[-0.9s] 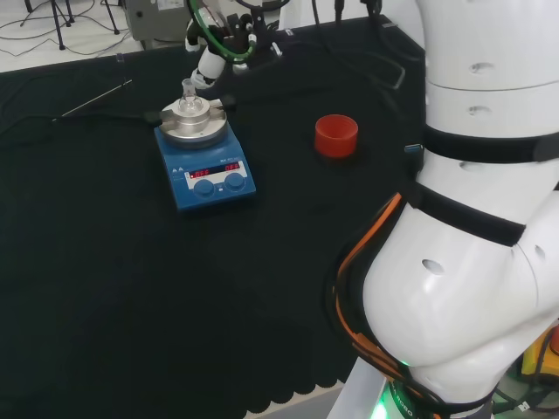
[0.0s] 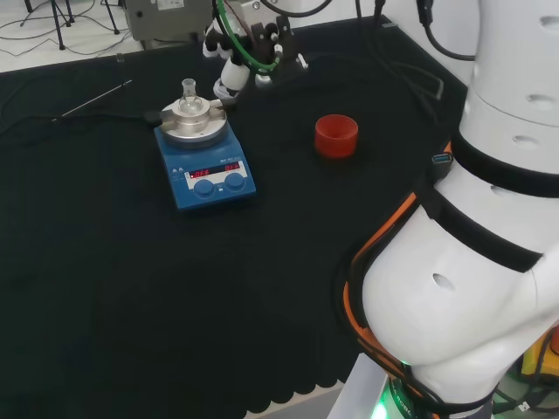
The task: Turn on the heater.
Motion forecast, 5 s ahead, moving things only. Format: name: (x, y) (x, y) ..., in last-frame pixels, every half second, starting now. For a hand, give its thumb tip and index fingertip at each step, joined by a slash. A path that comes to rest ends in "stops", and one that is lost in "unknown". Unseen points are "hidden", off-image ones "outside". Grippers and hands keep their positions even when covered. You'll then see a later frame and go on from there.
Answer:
white and black robot hand: (210, 54)/(222, 97) (224, 97)/(239, 134) (222, 112)/(238, 149) (225, 129)/(240, 161) (229, 139)/(249, 165) (225, 142)/(259, 166) (210, 156)/(245, 177) (199, 168)/(235, 185) (200, 174)/(236, 189) (205, 175)/(239, 189) (207, 175)/(241, 188)

